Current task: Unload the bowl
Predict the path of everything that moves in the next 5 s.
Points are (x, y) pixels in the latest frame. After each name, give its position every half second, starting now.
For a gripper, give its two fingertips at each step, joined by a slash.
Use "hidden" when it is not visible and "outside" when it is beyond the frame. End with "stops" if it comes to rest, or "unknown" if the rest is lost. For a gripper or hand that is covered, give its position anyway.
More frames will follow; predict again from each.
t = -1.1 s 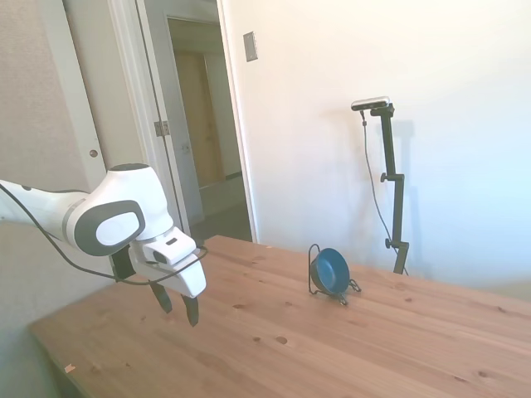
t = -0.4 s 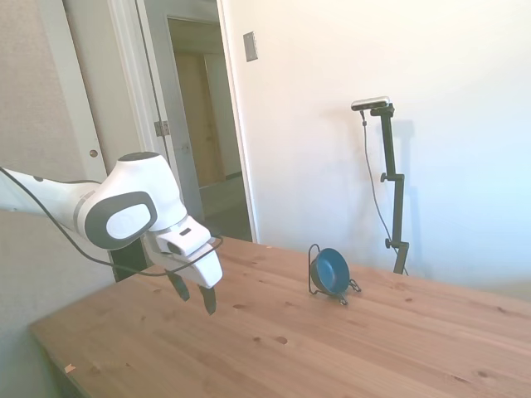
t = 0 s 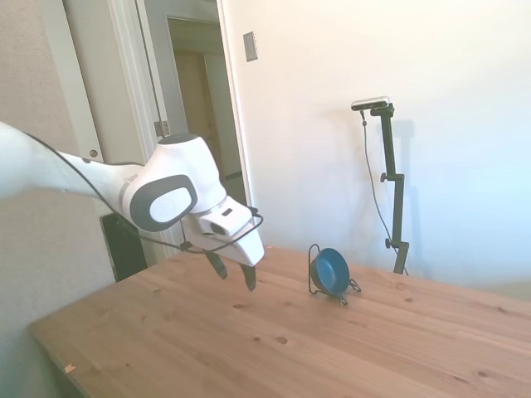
gripper: (249, 288)/(224, 277) (299, 268)/(272, 259) (315, 262)/(287, 254) (322, 258)/(294, 250) (326, 261)/(297, 254) (328, 263)/(299, 255) (327, 267)/(298, 258) (326, 268)/(298, 259) (323, 268)/(304, 262) (316, 267)/(310, 264) (313, 261)/(313, 261)

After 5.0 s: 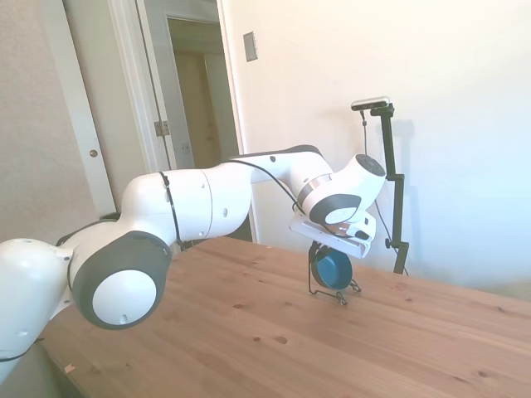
blue bowl: (332, 268) (335, 245) (314, 248) (287, 258) (264, 269) (259, 284) (254, 299) (252, 307) stops
gripper: (313, 261)/(313, 261) (317, 241)/(317, 241) (299, 234)/(299, 234) (261, 247)/(261, 247) (235, 269)/(235, 269) (226, 300)/(226, 300) (230, 306)/(230, 306) (234, 312)/(229, 312) (240, 312)/(224, 312) (254, 306)/(226, 305) (246, 294)/(219, 290)

